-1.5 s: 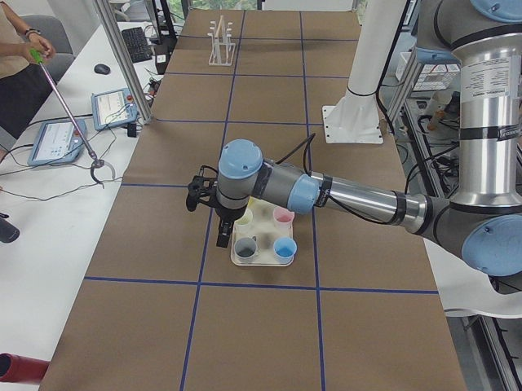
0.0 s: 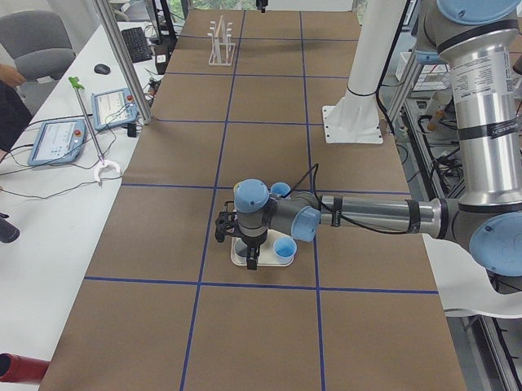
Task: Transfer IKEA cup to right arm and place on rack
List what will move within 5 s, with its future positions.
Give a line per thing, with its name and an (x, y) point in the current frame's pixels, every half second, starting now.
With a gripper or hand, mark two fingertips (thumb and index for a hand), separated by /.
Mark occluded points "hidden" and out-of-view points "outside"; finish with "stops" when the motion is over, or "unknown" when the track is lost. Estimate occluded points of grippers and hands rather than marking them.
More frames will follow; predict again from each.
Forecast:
hand on the left: (24, 78)/(26, 82) outside outside outside outside outside (73, 58)/(79, 63) (88, 62)/(94, 66) (102, 65)/(108, 70) stops
hand on the right: outside outside outside outside outside outside (50, 25)/(60, 23) (73, 31)/(82, 29) (96, 36)/(103, 34) stops
robot's left gripper: (254, 266)/(257, 240) (246, 268)/(250, 243) (242, 272)/(245, 247) (244, 274)/(248, 250) (244, 269)/(247, 253) (246, 252)/(246, 251) (238, 247)/(238, 246) (229, 211)/(229, 210) (235, 152)/(234, 151) (243, 101)/(243, 100) (247, 78)/(247, 77)
robot's right gripper: (264, 13)/(259, 7) (265, 14)/(260, 9) (265, 15)/(260, 9) (265, 15)/(260, 9) (266, 15)/(260, 10) (265, 15)/(260, 10) (265, 15)/(260, 10) (264, 15)/(260, 11) (258, 20)/(256, 17) (245, 28)/(246, 27) (237, 35)/(241, 37)

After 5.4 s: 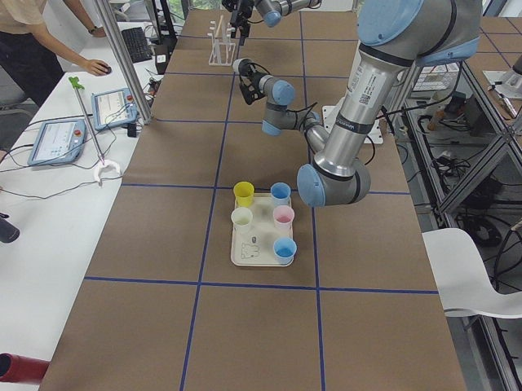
grey cup: (242, 66) (242, 63) (241, 60) (241, 58) (242, 57) (242, 56) (240, 53) (238, 49) (236, 42) (234, 31) (233, 21)
hand on the left: (105, 65)/(111, 70) (116, 53)/(122, 57) (127, 41)/(134, 45) (137, 30)/(144, 33) (137, 31)/(144, 34) (134, 32)/(141, 35) (124, 36)/(131, 39) (115, 40)/(121, 43) (108, 47)/(115, 50) (106, 58)/(112, 63) (104, 65)/(111, 70)
robot's left gripper: (247, 75)/(247, 74) (247, 71)/(247, 71) (246, 69)/(246, 69) (246, 67)/(246, 66) (247, 66)/(247, 65) (248, 66)/(247, 65) (249, 69)/(246, 61) (252, 75)/(245, 56) (250, 77)/(244, 58) stops
robot's right gripper: (233, 39)/(241, 46) (232, 41)/(243, 52) (232, 45)/(245, 58) (234, 49)/(247, 61) (235, 53)/(248, 65) (235, 55)/(248, 66) (236, 56)/(246, 65) (234, 52)/(244, 62) (226, 35)/(234, 44) (227, 25)/(231, 28) (230, 16)/(234, 15)

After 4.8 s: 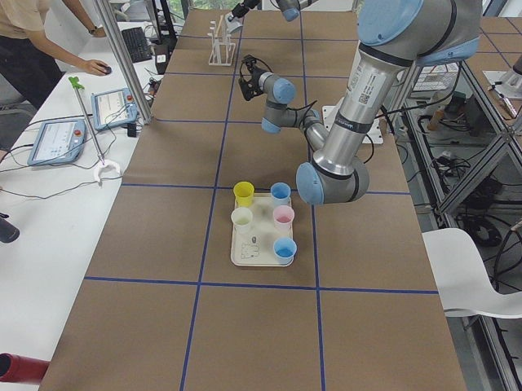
grey cup: (233, 24) (232, 18) (231, 12) (230, 16) (229, 20) (230, 24) (230, 27) stops
hand on the left: (104, 65)/(111, 70) (104, 65)/(111, 70) (104, 65)/(111, 69) (122, 51)/(129, 54) (125, 49)/(132, 52) (114, 58)/(120, 62) (105, 65)/(111, 70) stops
robot's left gripper: (250, 80)/(244, 61) (250, 81)/(243, 62) (249, 82)/(243, 62) (249, 82)/(243, 63) (250, 83)/(243, 64) (249, 83)/(243, 63) (236, 87)/(232, 66) (205, 113)/(205, 90) (198, 168)/(204, 147) (242, 229)/(249, 208) (270, 252)/(275, 229)
robot's right gripper: (229, 20)/(233, 21) (230, 10)/(234, 7) (228, 8)/(233, 4) (228, 13)/(233, 8) (227, 16)/(232, 11) (227, 17)/(233, 12) (226, 18)/(232, 13) (227, 21)/(232, 18) (230, 25)/(234, 24) (232, 32)/(236, 31) (234, 37)/(237, 37)

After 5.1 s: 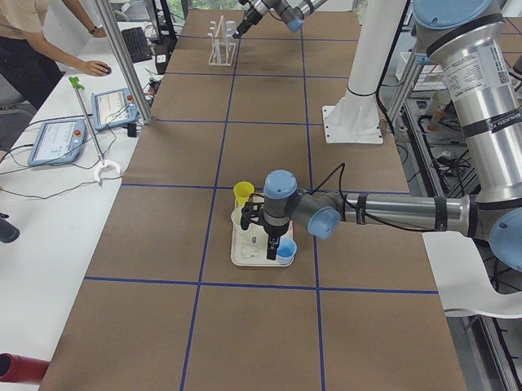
light blue cup: (285, 250) (285, 250) (285, 247) (285, 241) hidden hidden (244, 155) hidden hidden hidden (258, 44)
reacher tool with green handle: (91, 130) (91, 130) (69, 112) (29, 78) (24, 39) (46, 9) (56, 8) hidden hidden hidden hidden
hand on the left: (105, 65)/(112, 70) (83, 58)/(83, 66) (60, 53)/(57, 62) (37, 49)/(34, 58) (34, 35)/(32, 44) (48, 15)/(49, 24) (58, 5)/(61, 11) outside outside outside outside
robot's left gripper: (271, 256)/(276, 233) (276, 266)/(280, 243) (283, 265)/(285, 244) (284, 258)/(285, 252) (277, 243)/(277, 243) (261, 217)/(261, 217) (248, 165)/(248, 164) (243, 114)/(243, 114) (240, 80)/(240, 79) (249, 64)/(248, 63) (262, 52)/(262, 52)
robot's right gripper: (234, 38)/(238, 37) (234, 39)/(238, 38) (235, 39)/(238, 39) (235, 39)/(238, 39) (235, 40)/(239, 40) (236, 41)/(239, 41) (240, 41)/(243, 43) (251, 39)/(254, 46) (258, 33)/(263, 46) (258, 27)/(266, 43) (253, 26)/(263, 43)

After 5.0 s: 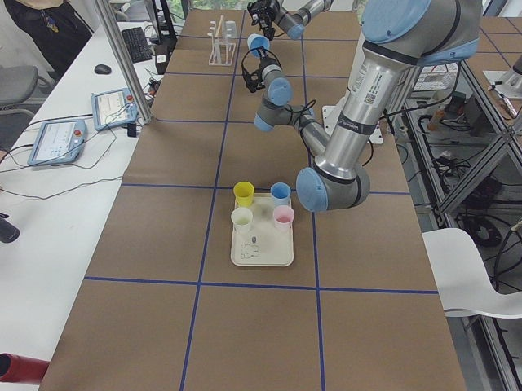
light blue cup: (258, 44) (259, 42) (261, 40) (262, 38) (263, 38) (260, 36) (257, 34) (249, 35) (237, 36) (236, 33) (237, 28)
robot's left gripper: (261, 53)/(261, 53) (264, 48)/(264, 48) (264, 47)/(264, 47) (265, 47)/(265, 46) (266, 46)/(266, 46) (266, 45)/(265, 44) (260, 53)/(254, 36) (249, 63)/(242, 41) (243, 68)/(236, 46) (239, 74)/(233, 53) (237, 80)/(231, 59)
robot's right gripper: (254, 25)/(263, 43) (252, 27)/(262, 45) (253, 28)/(263, 45) (252, 28)/(262, 45) (251, 29)/(261, 46) (254, 31)/(262, 44) (252, 29)/(260, 41) (240, 29)/(246, 41) (232, 32)/(235, 38) (228, 31)/(229, 30) (233, 26)/(233, 21)

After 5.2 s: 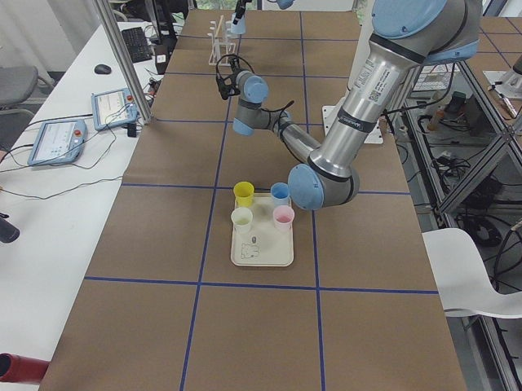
light blue cup: (238, 26) (235, 25) (232, 25) (230, 26) (231, 28) (230, 30) (229, 34) stops
robot's left gripper: (237, 82)/(231, 61) (237, 83)/(230, 62) (237, 83)/(231, 62) (237, 83)/(231, 62) (237, 82)/(231, 61) (235, 83)/(230, 61) (223, 101)/(221, 78) (217, 139)/(220, 115) (215, 182)/(220, 158) (219, 218)/(226, 196) (234, 236)/(240, 214)
robot's right gripper: (235, 24)/(235, 19) (233, 22)/(233, 16) (229, 22)/(230, 16) (226, 24)/(228, 18) (227, 26)/(229, 20) (226, 27)/(229, 19) (226, 26)/(228, 18) (229, 31)/(232, 26) (230, 35)/(234, 30) stops

